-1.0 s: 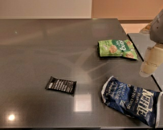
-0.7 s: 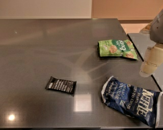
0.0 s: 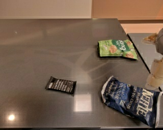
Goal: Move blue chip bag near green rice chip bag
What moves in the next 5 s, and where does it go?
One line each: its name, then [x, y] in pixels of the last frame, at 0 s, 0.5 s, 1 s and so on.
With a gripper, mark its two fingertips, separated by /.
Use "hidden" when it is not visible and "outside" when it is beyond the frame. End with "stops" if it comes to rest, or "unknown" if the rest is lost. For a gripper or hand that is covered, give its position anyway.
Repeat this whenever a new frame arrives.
blue chip bag: [133, 101] [133, 101] [133, 101] [133, 101] [133, 101] [132, 101] [131, 100] [130, 96] [128, 92] [126, 79] [122, 67]
robot gripper: [143, 40]/[148, 88] [141, 52]/[149, 103] [139, 64]/[150, 117] [138, 70]/[149, 125] [136, 75]/[146, 128] [134, 78]/[144, 129] [133, 83]/[140, 125] [133, 86]/[136, 112] [134, 86]/[135, 95] [133, 72]/[132, 80] [129, 60]/[128, 67]

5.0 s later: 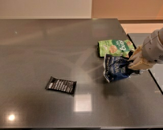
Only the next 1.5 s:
robot gripper: [129, 60]/[128, 67] [127, 56]/[127, 66] [126, 53]/[125, 65] [125, 51]/[124, 64]

